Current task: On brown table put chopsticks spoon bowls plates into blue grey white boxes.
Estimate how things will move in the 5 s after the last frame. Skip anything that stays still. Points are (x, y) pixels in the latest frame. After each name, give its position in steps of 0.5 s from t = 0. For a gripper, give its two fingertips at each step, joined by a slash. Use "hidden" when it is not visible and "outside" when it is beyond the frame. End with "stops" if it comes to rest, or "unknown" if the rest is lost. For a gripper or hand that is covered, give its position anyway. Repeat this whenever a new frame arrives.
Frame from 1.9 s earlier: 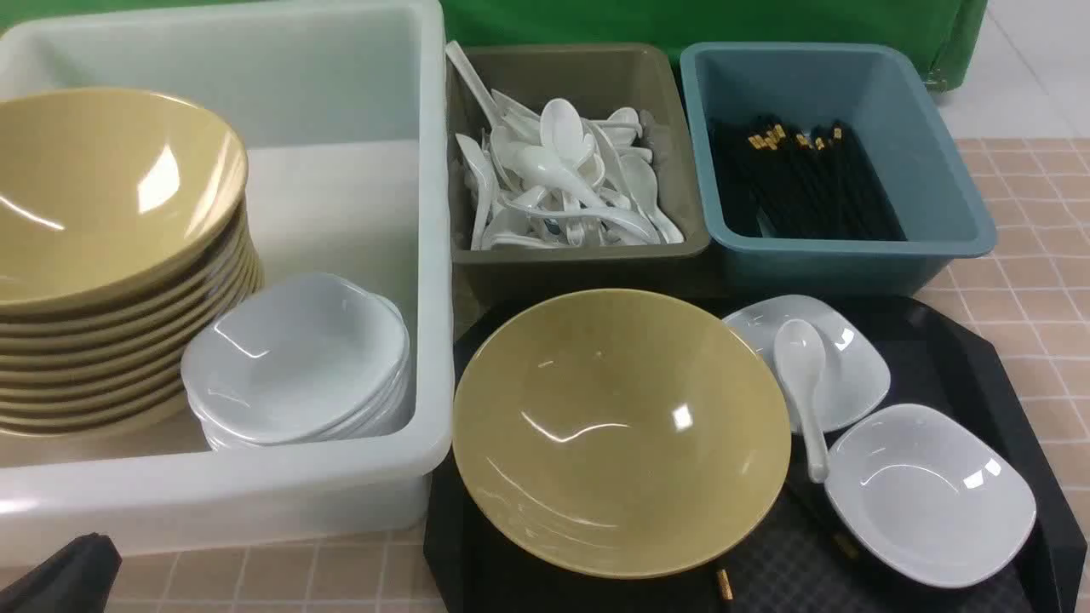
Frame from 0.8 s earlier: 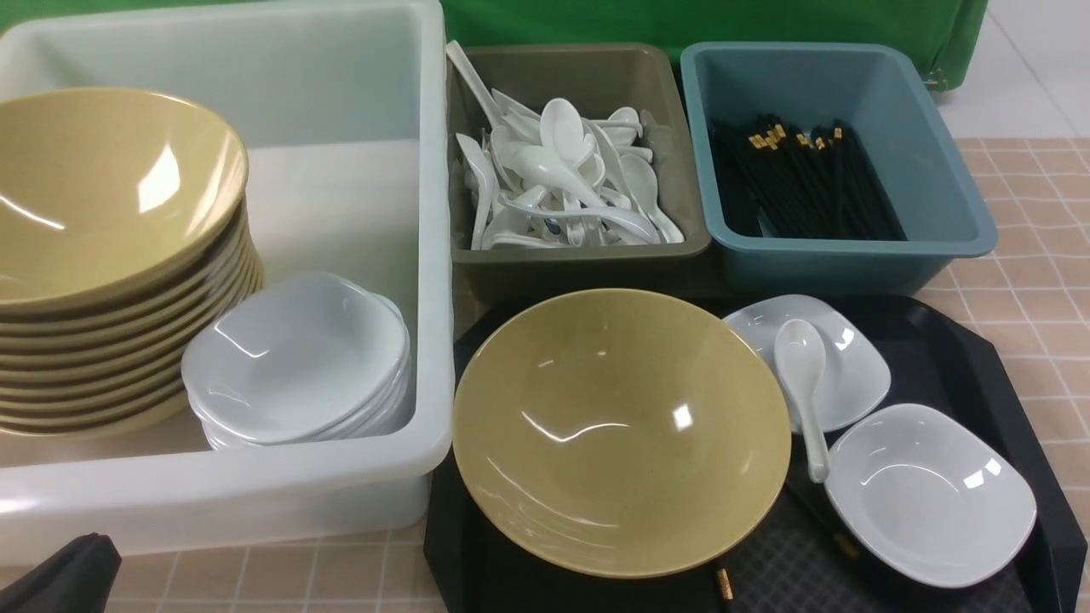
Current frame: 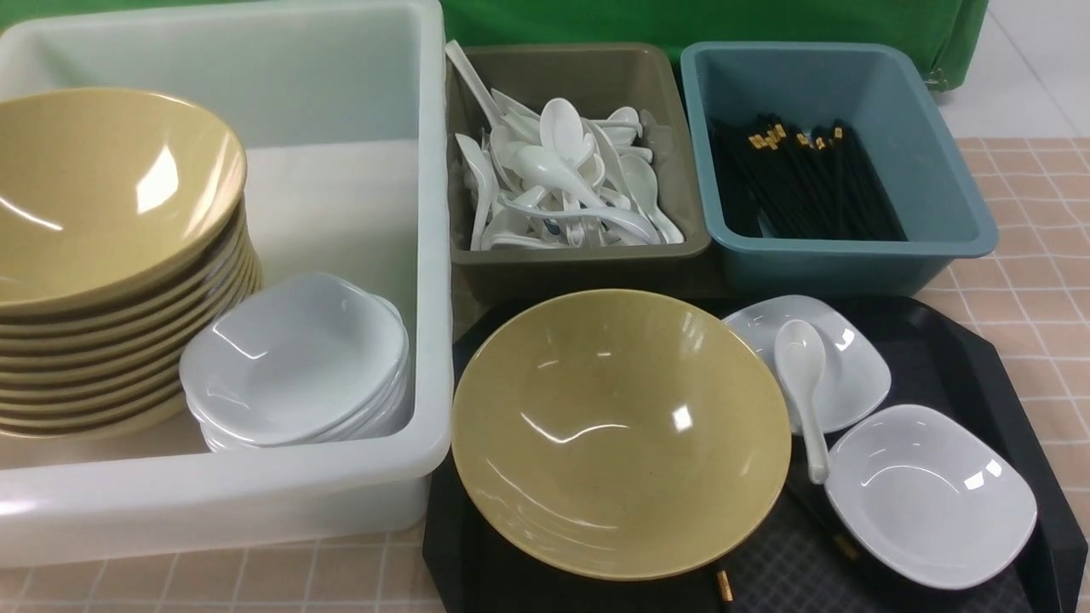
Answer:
large yellow bowl: (622, 433) (622, 433) (622, 433) (622, 433) (645, 440) (654, 443) (654, 443) (654, 419) (167, 116) (92, 169) (83, 177)
robot's left gripper: outside outside (387, 321)/(388, 321) (670, 419)/(671, 419) (840, 443)/(841, 444) (571, 282)/(624, 326) (546, 345)/(592, 389) (591, 295)/(592, 296) outside outside outside
robot's right gripper: outside outside (1088, 507)/outside (1042, 473)/(1047, 472) (1002, 485)/(1007, 483) (1002, 482)/(1007, 480) (1002, 480)/(1008, 478) (1002, 480)/(1008, 477) (1001, 480)/(1007, 477) (986, 484)/(993, 481) (942, 514)/(974, 500)

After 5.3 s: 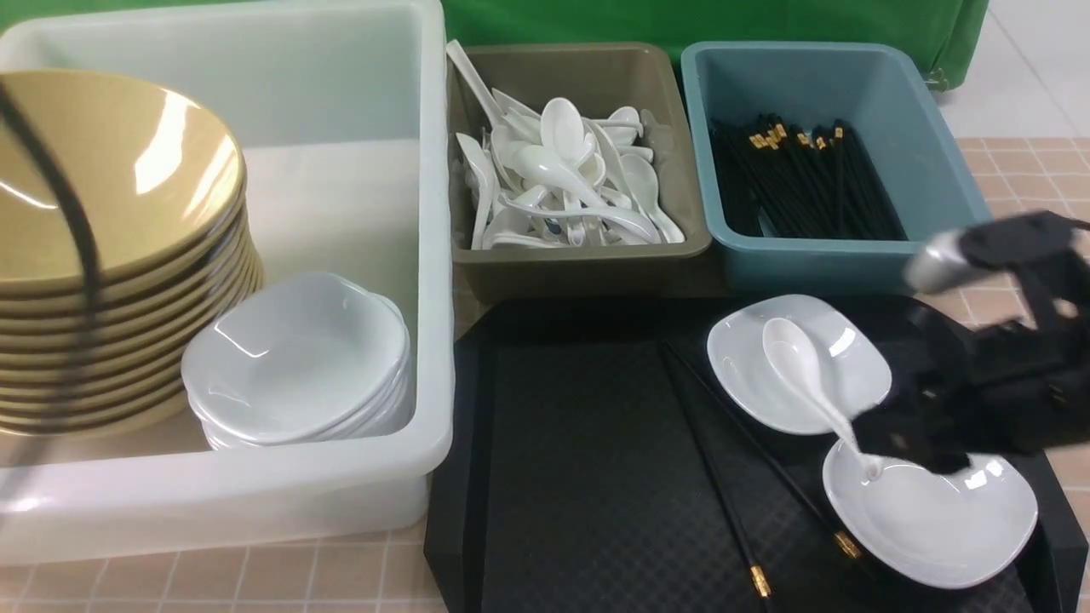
white soup spoon: (816, 387) (791, 348) (737, 270) (595, 100) (584, 175) (584, 175) (584, 175) hidden hidden (584, 175) (584, 175)
small white dish: (800, 363) (798, 363) (795, 363) (795, 363) (793, 364) (775, 379) (755, 361) (512, 333) (308, 341) (296, 354) (296, 354)
small white dish: (930, 495) (931, 497) (932, 499) (932, 499) (932, 499) (932, 499) (932, 499) (932, 499) (932, 499) (932, 499) (893, 514)
black chopstick with gold band: (775, 465) (775, 465) (775, 465) (775, 465) (775, 465) (772, 466) (733, 484) (724, 489) stops
robot's left gripper: outside (65, 508)/(65, 508) (41, 438)/(41, 438) (61, 450)/(62, 450) (73, 456)/(73, 456) (64, 443)/(64, 443) stops
robot's right gripper: (862, 439)/(911, 420) (817, 430)/(838, 420) (752, 305)/(759, 300) (612, 142)/(645, 120) (809, 365)/(866, 342) (813, 375)/(855, 360) (813, 334)/(822, 332) (604, 172)/(612, 171) (364, 281)/(406, 263) (831, 369)/(879, 332) (822, 512)/(861, 493)

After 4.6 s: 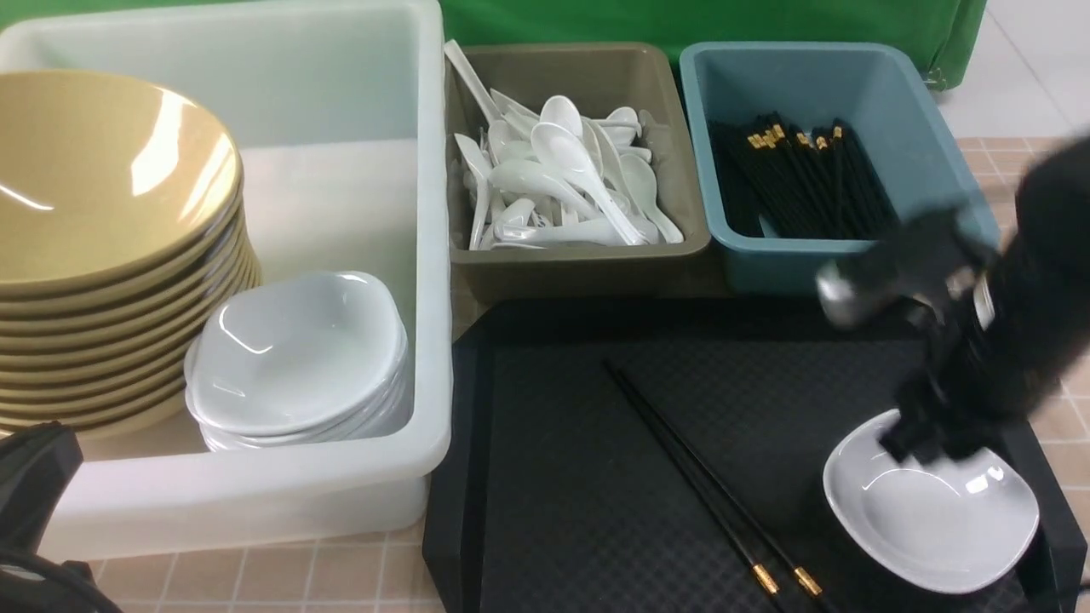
small white dish: (932, 499) (884, 518) (839, 455) (794, 393) (403, 341) (297, 345) stops
black chopstick with gold band: (724, 489) (724, 489) (724, 489) (724, 489) (724, 489) (724, 489) (733, 482) hidden hidden (797, 190) (794, 187)
robot's right gripper: (914, 451)/(958, 421) (803, 492)/(845, 471) (876, 476)/(936, 450) (841, 348)/(849, 345) (429, 257)/(440, 250) (565, 293)/(616, 250) (773, 535)/(820, 494) (806, 524)/(814, 516) (833, 73)/(846, 67) (816, 286)/(865, 265) (689, 533)/(715, 511)

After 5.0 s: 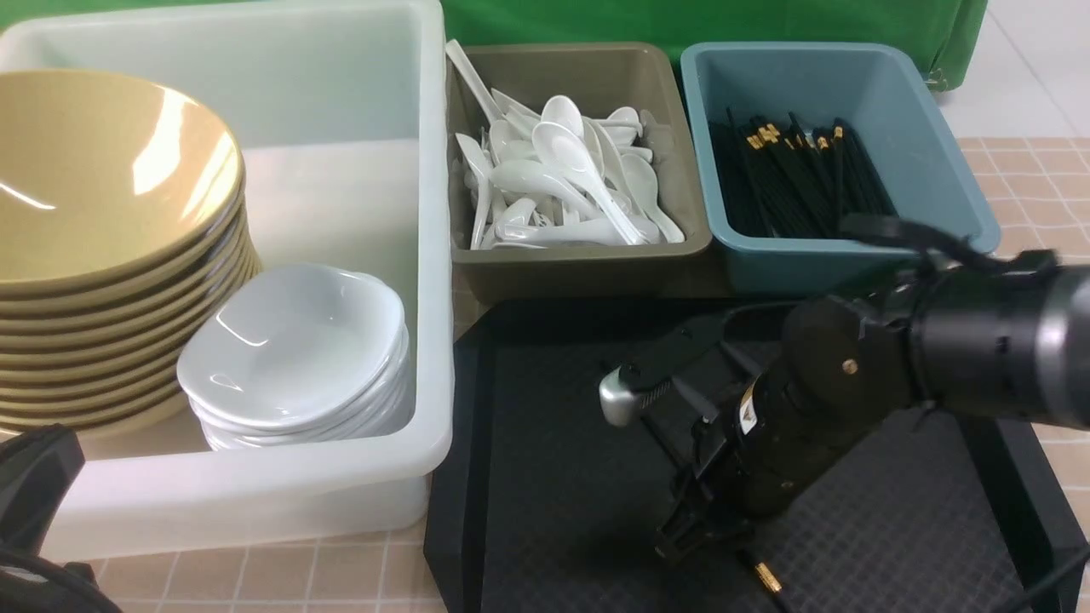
black chopstick with gold band: (698, 489) (698, 489) (698, 481) (702, 434) (737, 345) (772, 256) (800, 186) stops
robot's left gripper: (65, 444)/(65, 444) (66, 445)/(66, 445) (66, 446)/(66, 446) (64, 443)/(64, 443) (54, 435)/(55, 435) (55, 436)/(55, 436) (54, 436)/(55, 436) (55, 436)/(56, 436) (68, 454)/(68, 454) (73, 462)/(74, 462) (72, 481)/(72, 481)
robot's right gripper: (689, 533)/(715, 511) (703, 499)/(707, 496) (710, 550)/(733, 525) (696, 414)/(704, 405) outside outside (1022, 354)/(1027, 350) (1024, 536)/(1030, 534) outside outside outside

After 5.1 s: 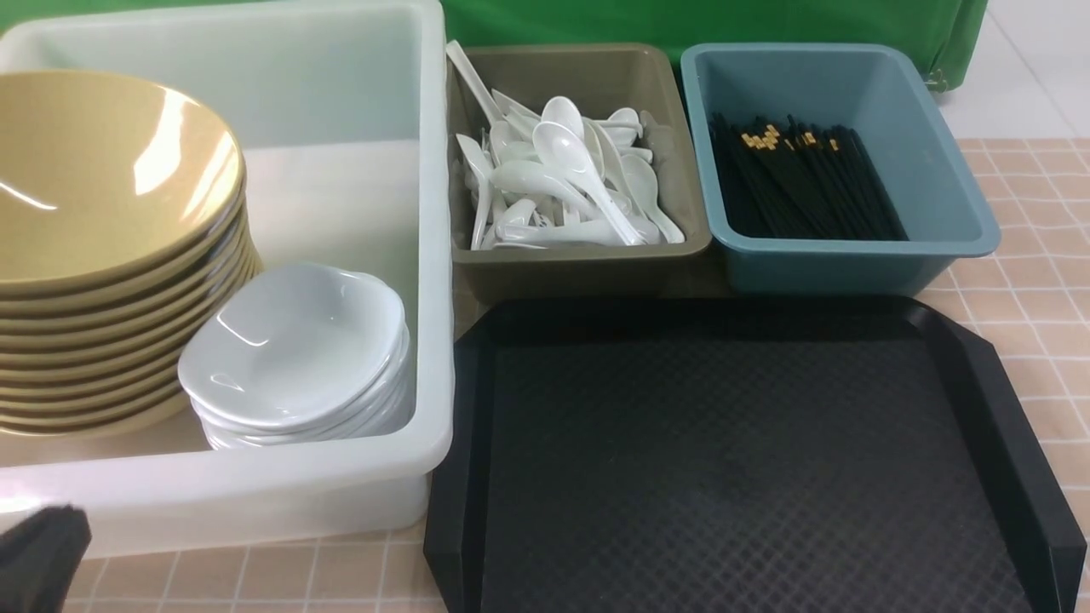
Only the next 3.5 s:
robot's left gripper: (69, 518)/(69, 518) (73, 552)/(73, 552) (91, 552)/(92, 552) stops

